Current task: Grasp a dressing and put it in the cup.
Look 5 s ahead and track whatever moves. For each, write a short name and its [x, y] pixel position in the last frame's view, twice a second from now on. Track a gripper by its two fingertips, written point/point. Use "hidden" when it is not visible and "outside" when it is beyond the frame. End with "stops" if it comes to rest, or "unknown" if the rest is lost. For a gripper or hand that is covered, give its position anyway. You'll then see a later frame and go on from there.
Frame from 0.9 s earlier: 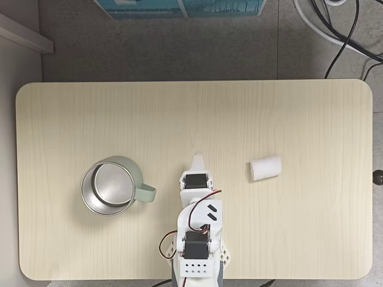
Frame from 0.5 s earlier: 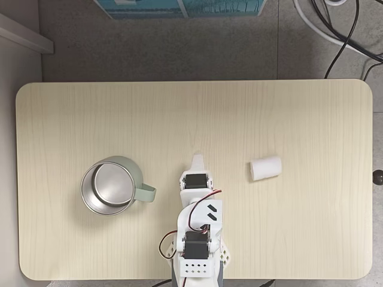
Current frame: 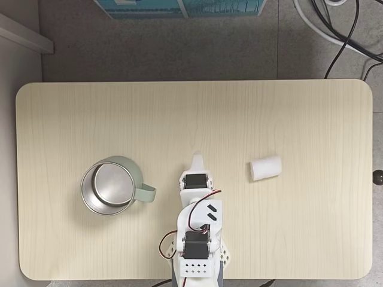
white rolled gauze dressing: [266, 169] [266, 169] [266, 169] [266, 169] [266, 169] [266, 169] [227, 163] [179, 157] [140, 152] hidden hidden
white robot gripper: [197, 154]/[197, 157] [204, 160]/[205, 164] [231, 165]/[233, 173] [273, 159]/[275, 182] [268, 161]/[272, 180] [264, 163]/[269, 177] [224, 159]/[231, 171] [176, 152]/[184, 162] [131, 150]/[142, 159] [103, 165]/[119, 176] [82, 179]/[100, 191]

